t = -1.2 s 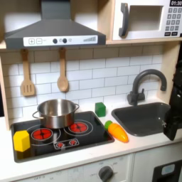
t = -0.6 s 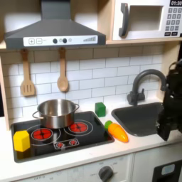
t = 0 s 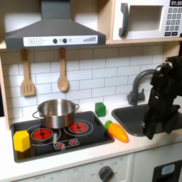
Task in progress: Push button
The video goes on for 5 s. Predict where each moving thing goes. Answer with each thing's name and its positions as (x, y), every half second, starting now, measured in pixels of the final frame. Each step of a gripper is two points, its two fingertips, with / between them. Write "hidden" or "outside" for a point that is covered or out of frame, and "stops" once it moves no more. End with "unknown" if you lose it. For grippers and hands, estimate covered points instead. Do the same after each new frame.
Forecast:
black robot gripper: (150, 139)/(168, 133) (136, 131)/(153, 126) (125, 122)/(137, 118) (114, 112)/(121, 110) (103, 101)/(107, 100) (93, 88)/(96, 88) (85, 76)/(88, 76) (78, 68)/(81, 67) (73, 60)/(76, 60) (69, 54)/(72, 54) (66, 50)/(69, 50)

